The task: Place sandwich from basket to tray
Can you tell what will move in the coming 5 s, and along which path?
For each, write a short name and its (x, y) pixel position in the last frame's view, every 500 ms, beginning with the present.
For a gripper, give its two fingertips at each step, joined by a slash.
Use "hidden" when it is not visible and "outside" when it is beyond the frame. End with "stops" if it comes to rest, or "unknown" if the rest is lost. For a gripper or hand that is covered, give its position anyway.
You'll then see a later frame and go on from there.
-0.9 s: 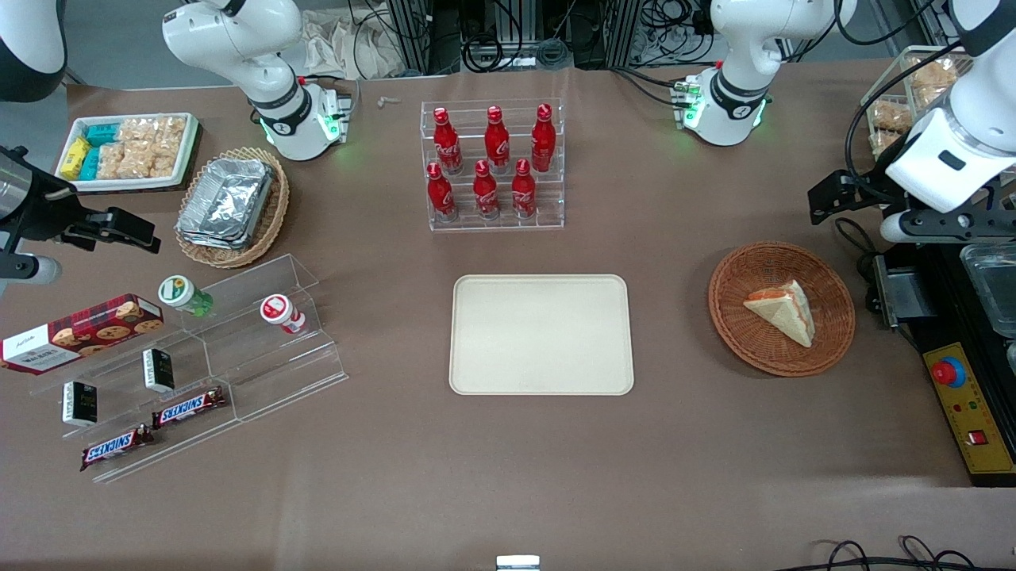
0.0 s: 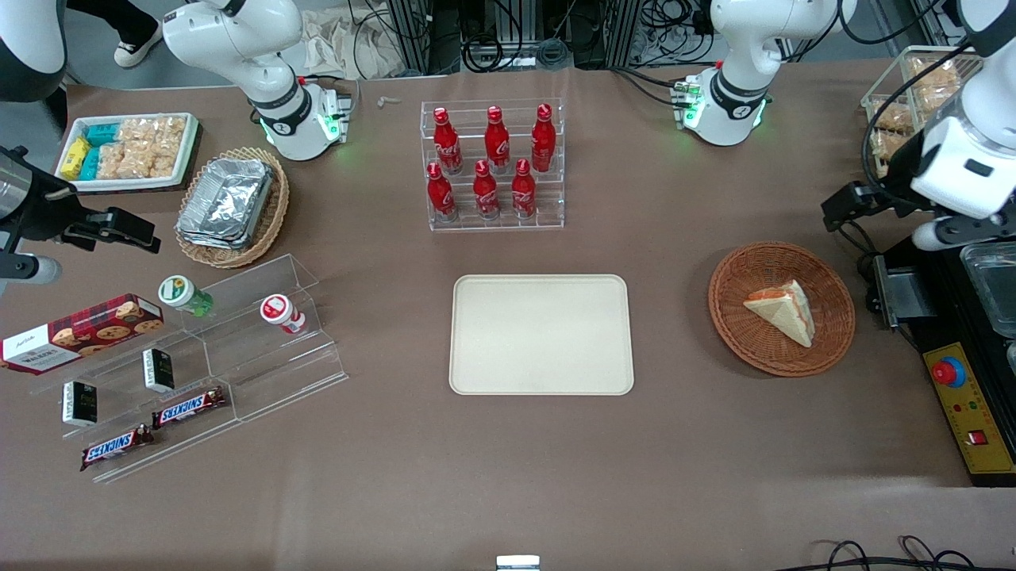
triangular sandwich: (784, 311) (784, 311) (784, 311) (784, 311) (784, 311) (784, 311) (784, 311) (784, 311) (790, 308) (800, 304) (793, 292)
gripper: (829, 227)/(891, 214) (882, 234)/(928, 201) (862, 241)/(890, 199) (821, 277)/(844, 237) (796, 306)/(817, 268) (788, 308)/(809, 271) (782, 314)/(801, 278) (777, 318)/(797, 283) (777, 315)/(790, 290) (787, 308)/(794, 295) (795, 283)/(802, 275)

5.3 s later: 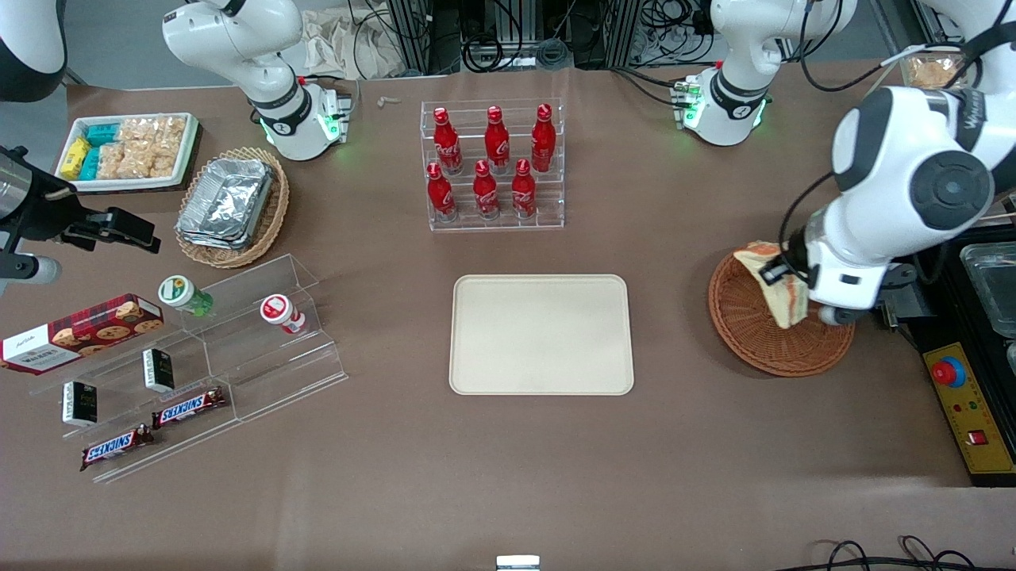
triangular sandwich: (778, 281) (711, 292) (646, 310) (618, 335) stops
gripper: (771, 271)/(780, 265) (706, 265)/(718, 263) (640, 288)/(651, 288) (618, 320)/(628, 320) (612, 323)/(621, 323) (598, 325)/(629, 323) (589, 331)/(632, 328) (634, 333)/(685, 325) (656, 292)/(710, 283) (761, 256)/(820, 251) (836, 241)/(899, 238)

